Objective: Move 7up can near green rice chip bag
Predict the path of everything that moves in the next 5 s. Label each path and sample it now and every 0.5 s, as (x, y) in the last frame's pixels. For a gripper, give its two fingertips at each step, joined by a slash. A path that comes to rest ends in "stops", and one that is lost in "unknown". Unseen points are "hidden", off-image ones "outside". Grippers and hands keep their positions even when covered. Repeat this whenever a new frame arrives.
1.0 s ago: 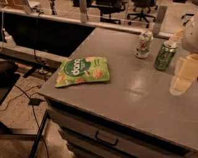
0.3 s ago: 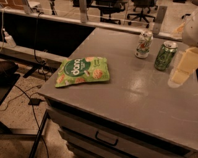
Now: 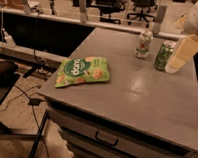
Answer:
white 7up can: (144, 44) (144, 44) (144, 44) (144, 44) (144, 44) (143, 45) (142, 45) (140, 44) (134, 40) (127, 46) (123, 55)
robot gripper with yellow fingers: (169, 71)/(172, 29) (158, 55)/(165, 22) (144, 46)/(154, 21) (137, 42)/(147, 25) (134, 42)/(143, 29) (135, 44)/(142, 33) (136, 46)/(141, 37) (134, 45)/(138, 38) (129, 41)/(133, 34) (122, 48)/(125, 40) (118, 57)/(121, 49)

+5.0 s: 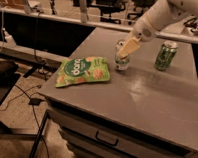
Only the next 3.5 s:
white 7up can: (123, 55) (121, 58) stops
robot gripper with yellow fingers: (118, 57)/(121, 49) (116, 60)/(120, 52) (115, 62)/(119, 53) (115, 63)/(119, 51) (117, 66)/(120, 45) (120, 64)/(124, 37) (133, 57)/(132, 23) (143, 52)/(138, 13)

